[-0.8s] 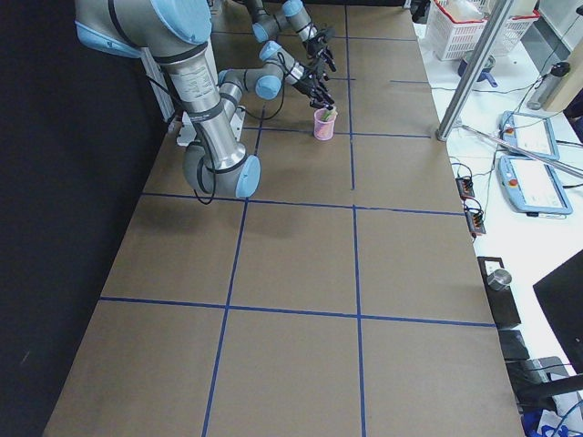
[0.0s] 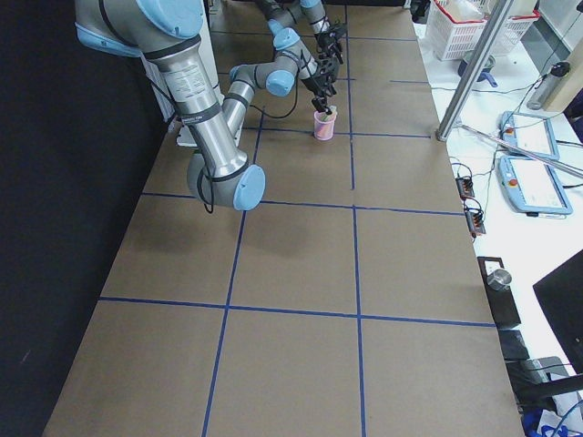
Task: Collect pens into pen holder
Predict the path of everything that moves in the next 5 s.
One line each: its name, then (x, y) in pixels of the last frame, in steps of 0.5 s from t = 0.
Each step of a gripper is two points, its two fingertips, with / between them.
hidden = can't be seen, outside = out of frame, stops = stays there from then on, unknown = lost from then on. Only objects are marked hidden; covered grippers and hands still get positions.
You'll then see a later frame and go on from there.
robot's left gripper: (341, 62)/(334, 71) (348, 41)/(340, 50) (353, 7)/(346, 16) outside outside outside outside stops
robot's right gripper: (335, 94)/(331, 113) (346, 122)/(344, 141) (350, 159)/(352, 180) (343, 200)/(350, 224) (314, 245)/(322, 274) (299, 266)/(305, 297) (296, 274)/(303, 305) stops

